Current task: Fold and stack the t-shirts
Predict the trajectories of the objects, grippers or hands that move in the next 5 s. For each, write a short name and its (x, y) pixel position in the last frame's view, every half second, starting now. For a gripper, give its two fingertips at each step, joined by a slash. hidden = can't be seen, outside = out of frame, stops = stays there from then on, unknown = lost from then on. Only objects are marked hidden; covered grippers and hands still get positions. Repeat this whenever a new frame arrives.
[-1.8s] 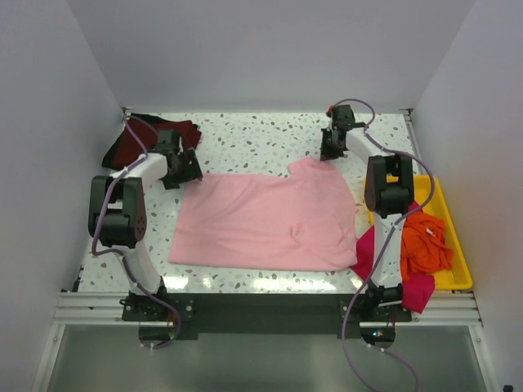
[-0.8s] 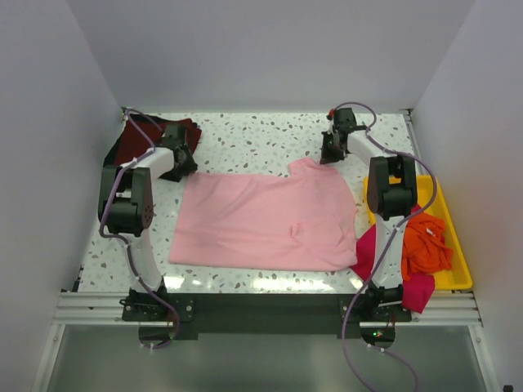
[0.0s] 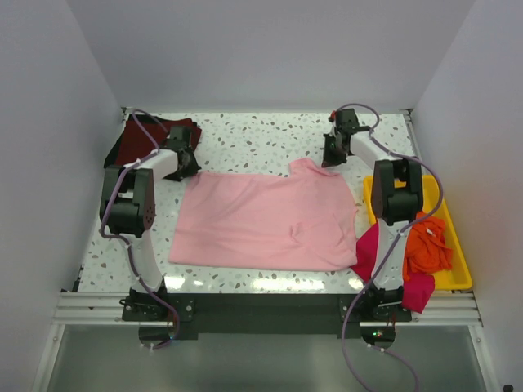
pink t-shirt: (268, 219) (268, 219) (266, 225) (264, 233) stops
robot's left gripper: (194, 174)/(194, 174) (190, 170)/(190, 170) (182, 185)/(182, 185) (177, 201)/(177, 201) (175, 204)/(175, 204) (157, 213)/(178, 201) (165, 211)/(186, 200) (179, 209)/(200, 200) (194, 209)/(216, 202) (208, 214)/(229, 210) (202, 222)/(223, 216)
robot's right gripper: (324, 165)/(324, 165) (329, 169)/(329, 169) (338, 184)/(338, 184) (347, 212)/(347, 212) (348, 224)/(348, 224) (338, 224)/(352, 225) (300, 225)/(311, 224) (291, 236)/(300, 235) (294, 238)/(307, 237) (309, 232)/(323, 232) (311, 222)/(325, 223)

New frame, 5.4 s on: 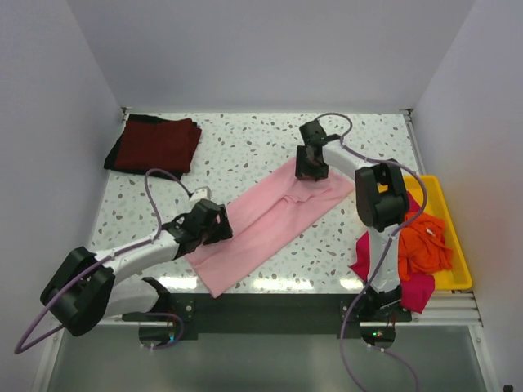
pink t-shirt: (268, 222) (270, 218) (270, 215) (271, 214) (277, 212) (282, 208) (281, 205) stops
robot's left gripper: (209, 235)/(231, 230) (215, 237)/(237, 234) (222, 235)/(246, 237) (223, 242)/(247, 247) (240, 247)/(263, 252) (269, 252)/(292, 258) (273, 248)/(297, 254) (257, 240)/(282, 245) (238, 255)/(263, 258) (235, 264)/(258, 266) (234, 267)/(255, 268)
robot's right gripper: (301, 178)/(316, 179) (295, 158)/(317, 159) (296, 190)/(318, 191) (291, 191)/(312, 193) (289, 184)/(310, 187) (283, 169)/(303, 171) (276, 163)/(297, 165) (283, 172)/(305, 173) (299, 247)/(321, 249) (314, 266)/(328, 269) (313, 273)/(325, 276)

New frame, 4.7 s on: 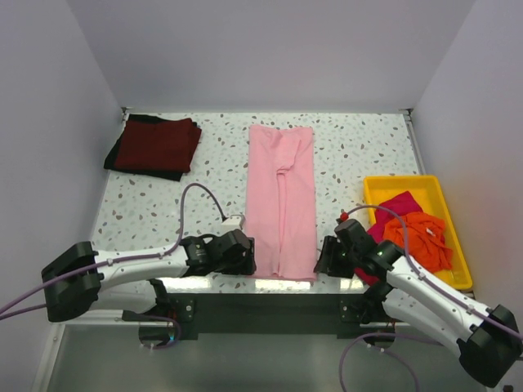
pink t-shirt: (281, 204) (281, 204) (281, 204) (281, 204) (281, 203) (281, 193) (281, 183) (281, 175) (283, 169) (283, 161) (283, 160)
robot's left gripper: (234, 266)/(255, 267) (235, 268)/(254, 269) (237, 271)/(253, 272) (243, 273)/(251, 274) (248, 275)/(248, 275) (256, 247)/(256, 247) (256, 216)/(256, 216) (251, 191)/(251, 191) (254, 177)/(254, 177) (256, 165)/(256, 164) (232, 151)/(255, 145)
robot's right gripper: (314, 271)/(327, 274) (310, 275)/(321, 278) (314, 279)/(317, 279) (315, 279)/(316, 279) (313, 272)/(313, 272) (305, 244)/(305, 244) (309, 212)/(310, 212) (306, 187)/(307, 187) (311, 174)/(311, 174) (311, 161)/(312, 161) (303, 146)/(327, 152)

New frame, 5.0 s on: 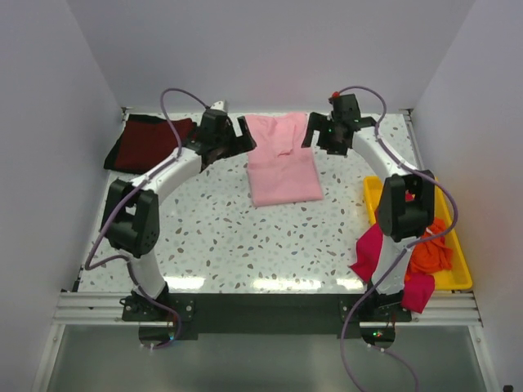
pink t-shirt: (283, 160) (283, 160) (283, 160) (283, 160) (283, 161) (282, 164) (282, 178) (286, 203) (292, 219) (295, 221) (297, 216)
robot's left gripper: (232, 151)/(255, 145) (236, 194)/(258, 190) (244, 202)/(265, 200) (246, 204)/(260, 203) (254, 207)/(258, 207) (254, 207)/(254, 207) (249, 213)/(249, 213) (252, 232)/(252, 232) (255, 248)/(255, 248) (262, 235)/(262, 235) (264, 219)/(264, 219)
robot's right gripper: (303, 146)/(327, 152) (305, 184)/(326, 190) (307, 191)/(325, 196) (310, 195)/(323, 198) (315, 200)/(317, 200) (316, 200)/(316, 200) (318, 211)/(318, 211) (326, 230)/(326, 230) (335, 234)/(335, 234) (329, 216)/(330, 216) (330, 198)/(331, 198)

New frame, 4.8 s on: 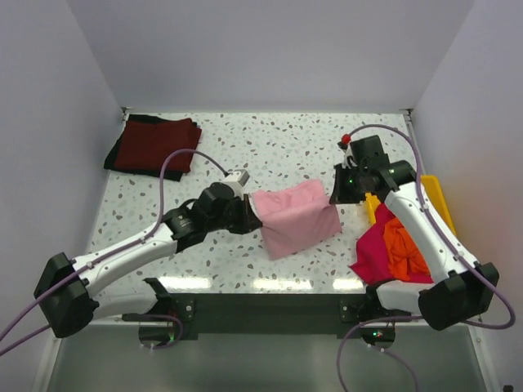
pink t-shirt: (296, 218) (298, 212) (295, 195) (295, 195) (295, 195) (295, 197) (298, 203) (299, 206) (292, 203) (262, 188) (219, 158)
robot's left gripper: (262, 224)/(262, 224) (261, 209)/(261, 209) (237, 177)/(260, 171) (235, 194)/(256, 190) (248, 207)/(265, 201) (257, 215)/(275, 209) (275, 214)/(292, 207) (283, 214)/(292, 210) (281, 210)/(283, 209) (239, 185)/(242, 186) (205, 146)/(208, 147)
robot's right gripper: (331, 201)/(332, 201) (326, 184)/(326, 184) (304, 159)/(319, 161) (308, 168)/(318, 168) (307, 192)/(307, 192) (307, 202)/(307, 202) (306, 211)/(306, 211) (298, 216)/(298, 216) (297, 218)/(299, 218) (298, 213)/(306, 213) (298, 217)/(305, 217)

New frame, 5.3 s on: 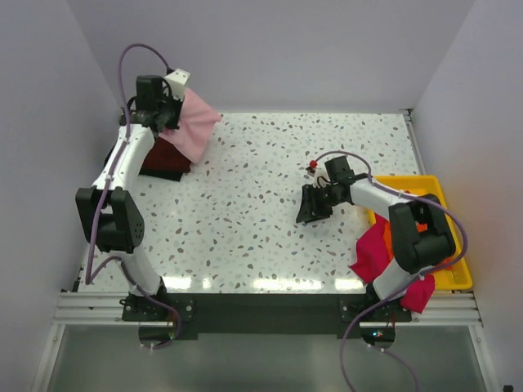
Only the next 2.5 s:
pink t-shirt: (188, 124) (174, 137) (165, 137) stops
robot's left gripper: (176, 117)/(179, 118) (159, 131)/(162, 132) (146, 135)/(149, 135) (105, 132)/(134, 131) (166, 149)/(197, 150) (219, 186)/(248, 191)
robot's right gripper: (297, 221)/(304, 221) (296, 223)/(303, 223) (295, 224)/(302, 225) (294, 220)/(305, 219) (296, 209)/(310, 207) (302, 194)/(319, 191)

